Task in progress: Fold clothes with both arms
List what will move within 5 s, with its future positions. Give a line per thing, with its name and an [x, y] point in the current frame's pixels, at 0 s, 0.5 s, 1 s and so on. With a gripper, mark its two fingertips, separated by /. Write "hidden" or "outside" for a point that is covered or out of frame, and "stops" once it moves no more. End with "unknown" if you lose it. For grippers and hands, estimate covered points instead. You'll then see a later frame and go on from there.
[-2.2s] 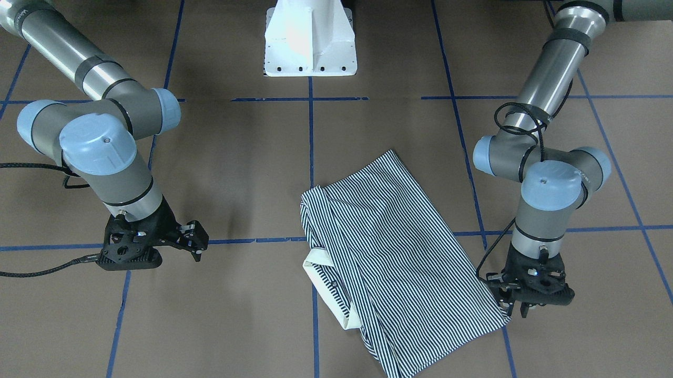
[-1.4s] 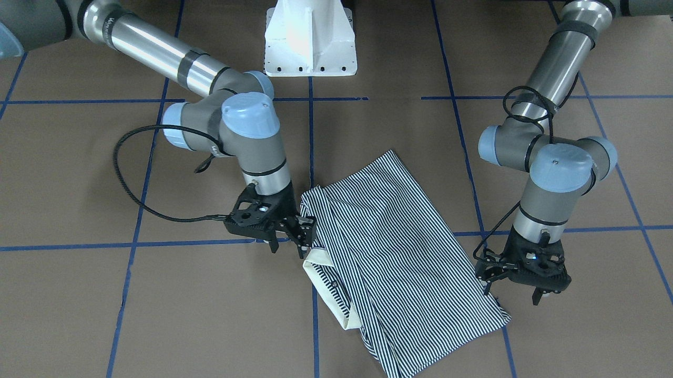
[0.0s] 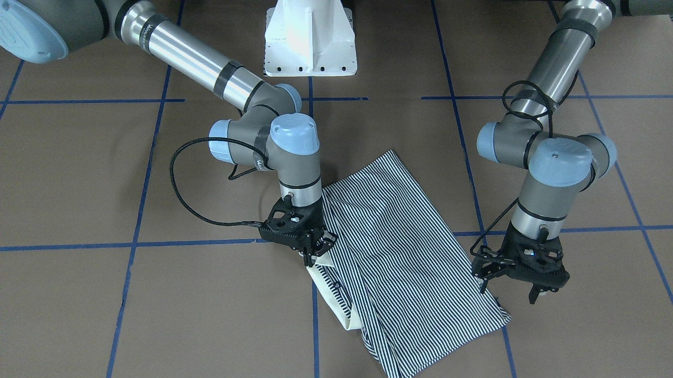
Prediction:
striped shirt: [396, 265] [373, 254] [350, 244] [334, 235] [319, 227] stops
robot's left gripper: [529, 301]/[484, 291] [526, 298]/[481, 288] [525, 297]/[479, 286] [521, 295]/[476, 285] [518, 294]/[474, 284] [517, 294]/[473, 283] [517, 294]/[473, 283] [516, 293]/[471, 283] [512, 291]/[467, 281] [509, 290]/[465, 279] [505, 288]/[462, 278]
robot's right gripper: [311, 266]/[310, 265] [305, 253]/[304, 253] [274, 215]/[272, 215] [249, 197]/[247, 197] [247, 190]/[237, 189] [272, 164]/[237, 163] [293, 143]/[258, 145] [292, 133]/[268, 140] [288, 131]/[270, 138] [279, 137]/[276, 139] [280, 139]/[274, 141]

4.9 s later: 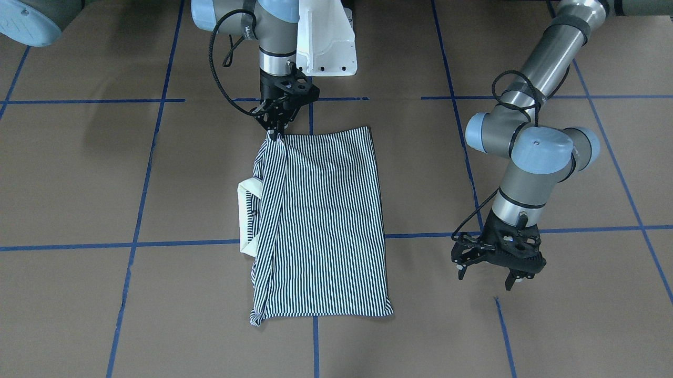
robot's left gripper: [505, 288]/[462, 278] [504, 287]/[461, 277] [503, 287]/[460, 277] [501, 286]/[459, 276] [498, 284]/[455, 275] [495, 283]/[453, 273] [493, 282]/[451, 272] stops
robot's right gripper: [279, 139]/[275, 140] [282, 139]/[273, 142] [281, 139]/[275, 141] [279, 139]/[276, 141] [267, 142]/[266, 142] [249, 131]/[248, 131] [252, 126]/[242, 128] [266, 141]/[233, 147] [265, 153]/[231, 159] [262, 153]/[228, 159] [238, 165]/[202, 171]

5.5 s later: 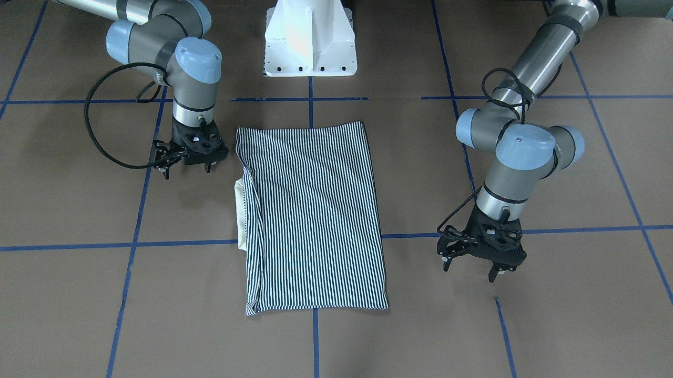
robot's left gripper: [488, 280]/[447, 270] [488, 280]/[447, 269] [488, 279]/[446, 269] [488, 279]/[446, 269] [487, 279]/[446, 269] [486, 279]/[445, 269] [477, 274]/[435, 263] [440, 241]/[400, 229] [403, 176]/[369, 165] [381, 139]/[352, 132] [369, 131]/[355, 130]
robot's right gripper: [205, 173]/[168, 179] [249, 188]/[211, 193] [270, 200]/[233, 205] [262, 204]/[225, 210] [220, 216]/[180, 224] [193, 222]/[151, 231] [233, 219]/[191, 228] [261, 205]/[219, 211] [255, 170]/[221, 175] [254, 139]/[226, 143] [254, 137]/[231, 139]

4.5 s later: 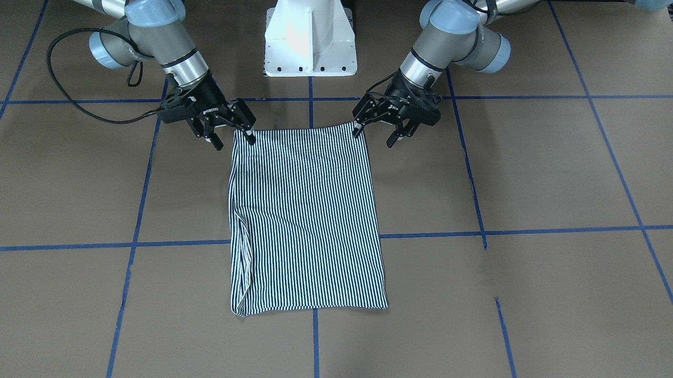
robot's left gripper: [381, 139]/[352, 132] [369, 130]/[355, 130] [361, 126]/[348, 125] [357, 127]/[344, 127] [363, 129]/[348, 128] [363, 129]/[348, 129] [354, 128]/[354, 128] stops
robot's right gripper: [254, 139]/[226, 143] [254, 137]/[230, 139] [254, 136]/[229, 139] [254, 136]/[229, 139] [254, 136]/[229, 139] [255, 135]/[230, 138] [255, 135]/[230, 138] [261, 132]/[239, 133] [272, 135]/[253, 130] [269, 138]/[250, 129] [264, 144]/[243, 134]

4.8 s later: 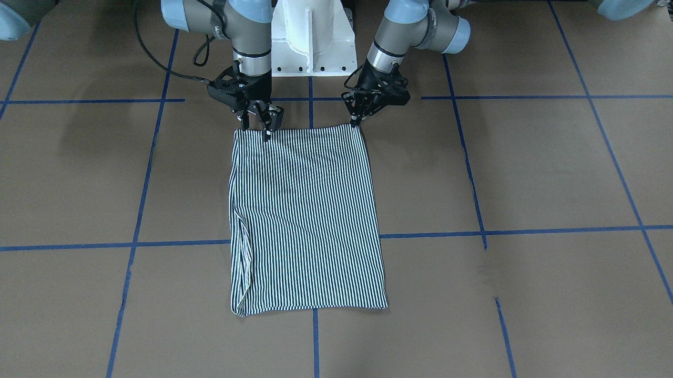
robot's right gripper: [266, 142]/[245, 132] [269, 148]/[247, 138] [275, 152]/[253, 142] [275, 148]/[254, 138] [272, 149]/[252, 139] [269, 150]/[250, 141] [269, 150]/[250, 141] [268, 149]/[253, 142] [263, 146]/[262, 145] stops

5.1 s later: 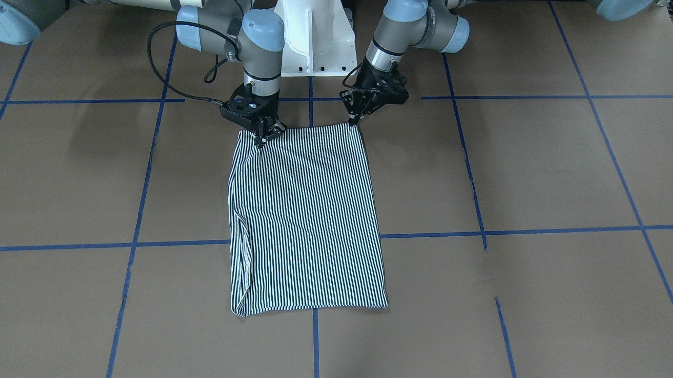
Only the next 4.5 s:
striped shirt: [306, 219] [307, 214] [308, 193] [311, 162] [311, 161] [311, 180] [311, 194] stops
robot's left gripper: [351, 126]/[351, 126] [349, 120]/[349, 120] [354, 74]/[353, 74] [358, 56]/[357, 56] [365, 99]/[364, 99] [370, 145]/[369, 145] [374, 198]/[373, 198] [377, 214]/[377, 214] [395, 207]/[370, 205] [414, 199]/[374, 192]
robot's right gripper: [261, 147]/[260, 146] [264, 142]/[263, 142] [265, 100]/[264, 100] [265, 82]/[263, 82] [262, 119]/[261, 119] [269, 180]/[268, 179] [270, 216]/[269, 215] [271, 222]/[269, 221] [299, 221]/[274, 214] [316, 204]/[279, 200]

